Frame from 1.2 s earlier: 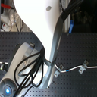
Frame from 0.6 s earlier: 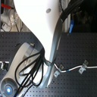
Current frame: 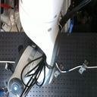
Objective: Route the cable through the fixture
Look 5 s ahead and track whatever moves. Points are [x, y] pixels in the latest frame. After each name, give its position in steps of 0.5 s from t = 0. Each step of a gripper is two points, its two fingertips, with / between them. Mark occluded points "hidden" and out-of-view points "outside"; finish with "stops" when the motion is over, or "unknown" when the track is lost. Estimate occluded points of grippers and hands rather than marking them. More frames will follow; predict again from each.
white cable with colored tape: [48, 62] [48, 62] [49, 63] [48, 61] [48, 61] [48, 61] [48, 61] [48, 60] [48, 60] [49, 61] [49, 61]
robot gripper: [31, 61]/[30, 63] [33, 61]/[32, 64] [34, 62]/[34, 64] [34, 60]/[33, 62] [34, 59]/[33, 62] [34, 59]/[33, 62] [33, 59]/[33, 61] [32, 58]/[32, 60] [29, 56]/[29, 59] [26, 55]/[26, 57] [28, 55]/[28, 57]

